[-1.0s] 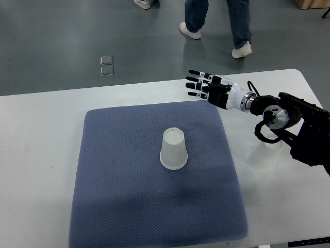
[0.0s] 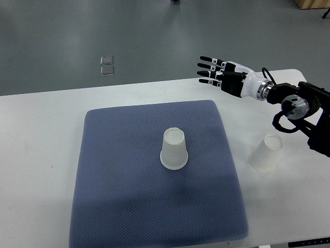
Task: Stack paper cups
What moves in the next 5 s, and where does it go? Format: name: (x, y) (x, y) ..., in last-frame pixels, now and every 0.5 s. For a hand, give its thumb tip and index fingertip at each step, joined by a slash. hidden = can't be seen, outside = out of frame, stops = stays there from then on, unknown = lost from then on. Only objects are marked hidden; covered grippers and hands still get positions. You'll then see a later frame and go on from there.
white paper cup: (266, 153) (266, 153) (266, 153) (266, 153) (266, 153) (266, 153) (266, 154) (259, 138) (225, 113) (191, 107) (181, 119)
five-fingered robot hand: (197, 73)/(200, 58) (236, 89)/(229, 63) (259, 110)/(245, 80) (273, 134)/(253, 103) (287, 158)/(261, 127) (279, 160)/(256, 133) (276, 158)/(257, 140) (268, 142)/(251, 126) (236, 115)/(217, 100) (203, 108)/(181, 94) (192, 119)/(171, 107)

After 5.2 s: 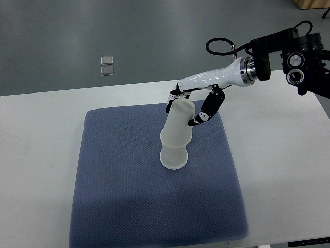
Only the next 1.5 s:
white paper cup: (177, 124) (173, 138) (174, 146) (174, 146)
five-fingered robot hand: (188, 124)/(167, 112) (187, 131)/(156, 110) (188, 116)/(162, 86) (186, 89)/(179, 68)

